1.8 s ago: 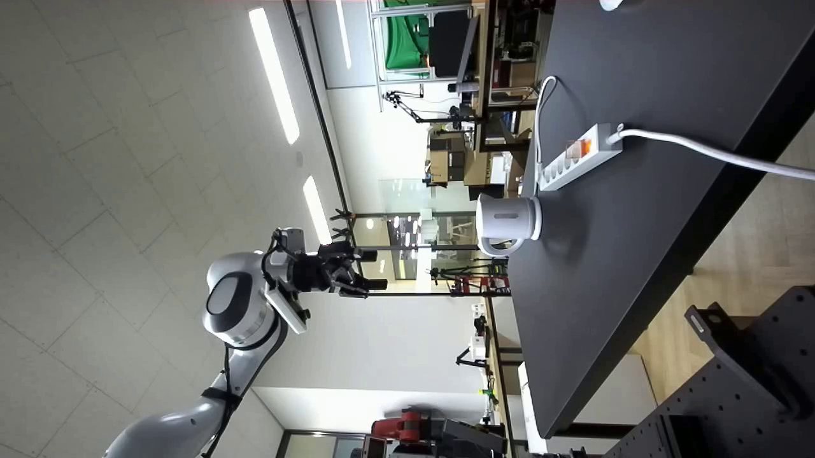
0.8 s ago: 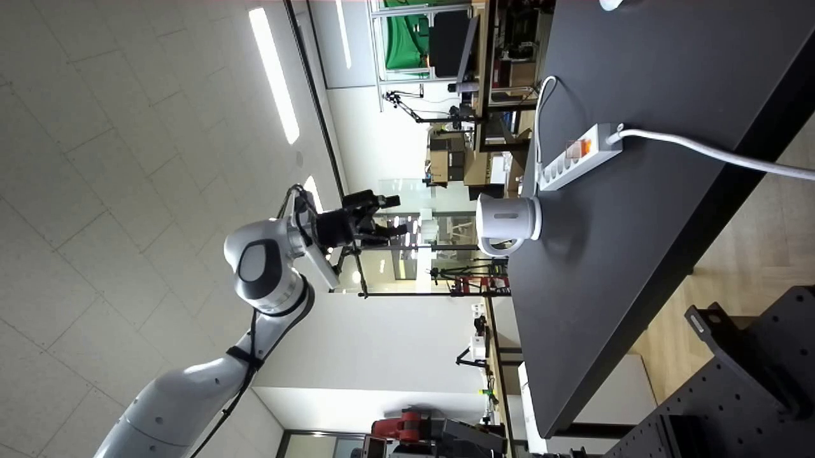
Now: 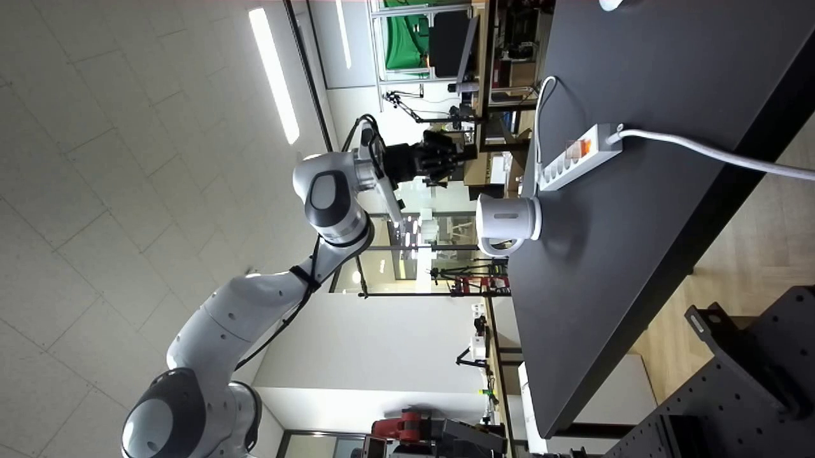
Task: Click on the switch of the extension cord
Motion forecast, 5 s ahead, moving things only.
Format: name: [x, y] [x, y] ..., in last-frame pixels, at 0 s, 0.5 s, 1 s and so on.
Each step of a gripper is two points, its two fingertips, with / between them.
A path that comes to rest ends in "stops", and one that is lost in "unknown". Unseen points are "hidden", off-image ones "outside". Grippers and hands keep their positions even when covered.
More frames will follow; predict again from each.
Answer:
black two-finger robot gripper: [461, 148]/[475, 153] [463, 150]/[476, 150] [501, 146]/[511, 146] [542, 141]/[549, 141] [563, 145]/[569, 145] [568, 154]/[573, 154] [573, 157]/[578, 158] [576, 153]/[581, 153] [579, 145]/[585, 145] [585, 141]/[590, 141] [585, 138]/[591, 138]

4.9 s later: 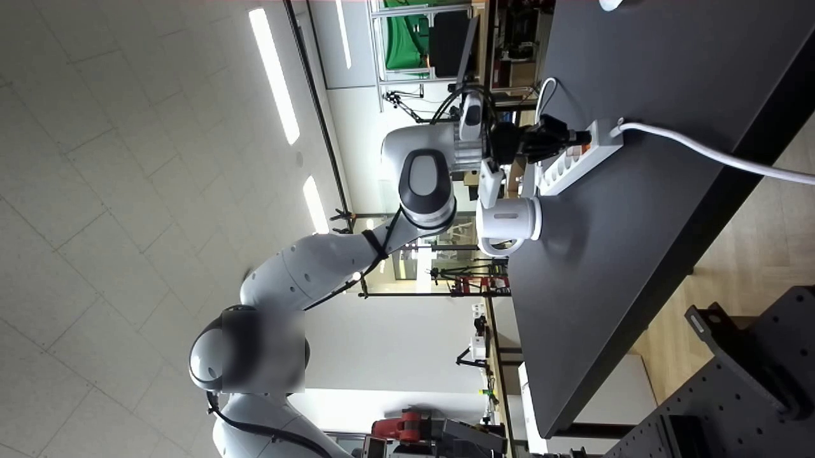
black two-finger robot gripper: [586, 137]/[591, 137] [585, 140]/[590, 140] [585, 152]/[590, 152] [586, 165]/[591, 165] [586, 176]/[591, 176] [579, 178]/[584, 178] [571, 181]/[576, 181] [568, 175]/[573, 175] [574, 163]/[579, 163] [582, 154]/[587, 154] [585, 149]/[591, 149]

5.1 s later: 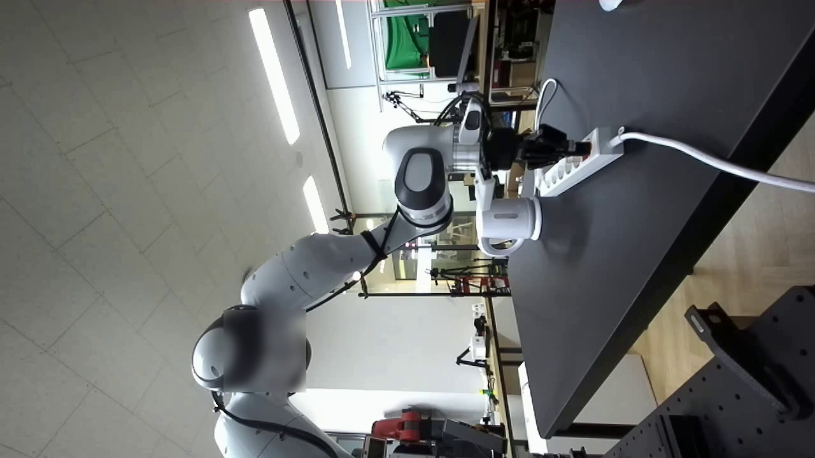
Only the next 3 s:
black two-finger robot gripper: [586, 149]/[591, 149] [587, 149]/[592, 149] [586, 149]/[591, 149] [585, 156]/[590, 156] [545, 153]/[550, 153] [519, 138]/[527, 147] [472, 145]/[504, 174]

